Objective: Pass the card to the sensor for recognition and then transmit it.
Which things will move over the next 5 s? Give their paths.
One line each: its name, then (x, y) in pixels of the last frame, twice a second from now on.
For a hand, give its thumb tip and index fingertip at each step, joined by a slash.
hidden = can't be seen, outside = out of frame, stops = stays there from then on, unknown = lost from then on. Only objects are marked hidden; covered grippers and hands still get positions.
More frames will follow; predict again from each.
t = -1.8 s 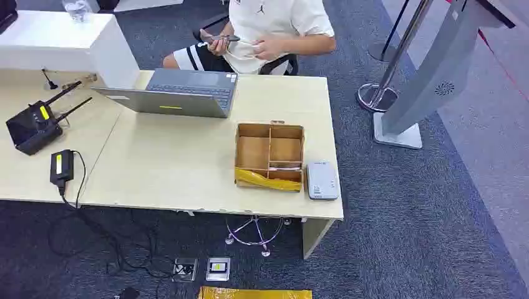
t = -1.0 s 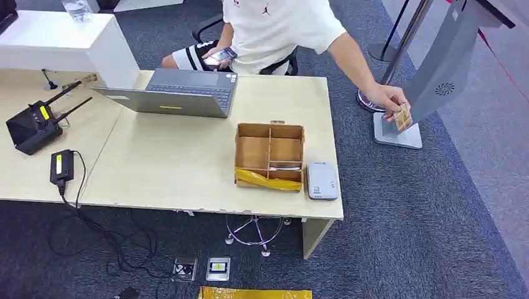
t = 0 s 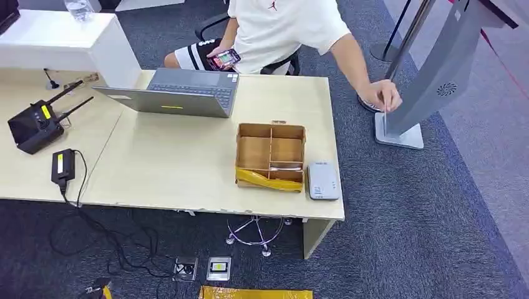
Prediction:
yellow card: (385, 112) (372, 97) (359, 82) (321, 107) (276, 141) (265, 152) (275, 147) (307, 145) (355, 144) (351, 157) (347, 179)
human hand on the right: (382, 107)/(388, 109) (371, 86)/(376, 88) (359, 64)/(364, 68) (322, 88)/(322, 91) (277, 123)/(272, 126) (262, 135)/(257, 139) (265, 132)/(265, 138) (269, 126)/(268, 133) (272, 119)/(269, 126) (288, 98)/(289, 109) (294, 101)/(294, 111)
five-fingered robot hand: outside outside (392, 89)/(463, 41) (343, 120)/(386, 68) (283, 159)/(290, 102) (265, 166)/(260, 122) (275, 152)/(272, 131) (306, 148)/(303, 137) (351, 151)/(345, 140) (356, 161)/(355, 152) (353, 183)/(352, 173)

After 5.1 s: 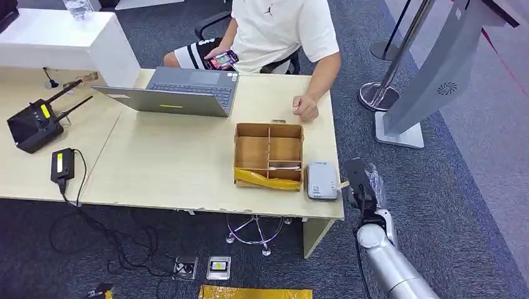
yellow card: (346, 184) hidden hidden hidden (322, 184) (352, 148) (352, 107) hidden (312, 107) hidden hidden
grey card reader: (322, 180) (312, 179) (315, 181) stops
human hand on the right: (294, 103)/(294, 112) (296, 108)/(297, 116) (306, 140)/(310, 151) (304, 152)/(312, 161) (283, 119)/(286, 125) (293, 105)/(296, 113) (312, 88)/(308, 103) (287, 93)/(279, 93) (312, 102)/(307, 101) (263, 68)/(262, 72) (230, 50)/(231, 58)
five-fingered robot hand: (352, 188)/(351, 178) (332, 190)/(333, 178) (338, 183)/(338, 169) (338, 181)/(337, 167) (327, 187)/(328, 171) (359, 154)/(358, 139) (360, 114)/(359, 97) (296, 108)/(293, 89) (315, 116)/(318, 96) (275, 152)/(269, 110) (244, 188)/(226, 135)

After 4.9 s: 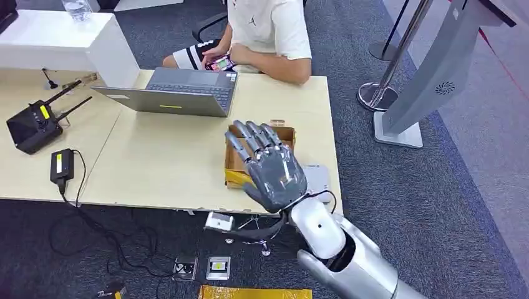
smartphone: (220, 64) (210, 66) (203, 68) stops
human hand on the left: (203, 54)/(204, 66) (191, 57)/(192, 67) (182, 59)/(183, 67) (183, 57)/(185, 67) (184, 54)/(188, 67) stops
human hand on the right: (231, 49)/(231, 57) (228, 55)/(228, 62) (227, 59)/(226, 66) (229, 58)/(229, 65) (227, 57)/(226, 65) (226, 57)/(226, 64) (224, 58)/(224, 65) stops
five-fingered robot hand: (245, 187)/(226, 133) (242, 193)/(224, 145) (241, 198)/(224, 155) (252, 195)/(239, 151) (267, 187)/(260, 143) (274, 181)/(269, 143) (268, 178)/(262, 150) (266, 176)/(261, 155) (271, 173)/(271, 155) (274, 169)/(283, 154) (279, 170)/(286, 151)

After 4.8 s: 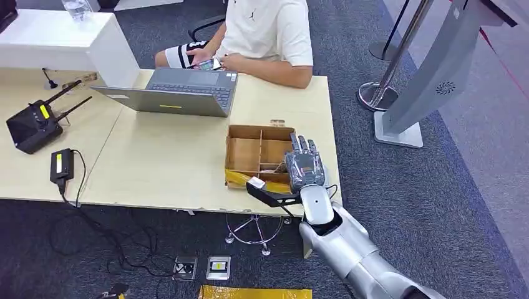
human hand on the right: (222, 58)/(222, 64) (223, 56)/(220, 63) (225, 54)/(219, 61) (225, 55)/(219, 61) (225, 55)/(219, 61) (225, 54)/(219, 60) (228, 49)/(218, 55) (241, 66)/(234, 72) (257, 88)/(253, 94) (253, 84)/(250, 89) (238, 62)/(234, 66)
five-fingered robot hand: (277, 168)/(287, 153) (281, 171)/(285, 148) (285, 174)/(283, 142) (281, 175)/(279, 146) (268, 169)/(278, 157) (268, 169)/(278, 156) (279, 168)/(279, 144) (281, 149)/(279, 123) (281, 126)/(278, 99) (326, 142)/(328, 115) (400, 182)/(411, 159)

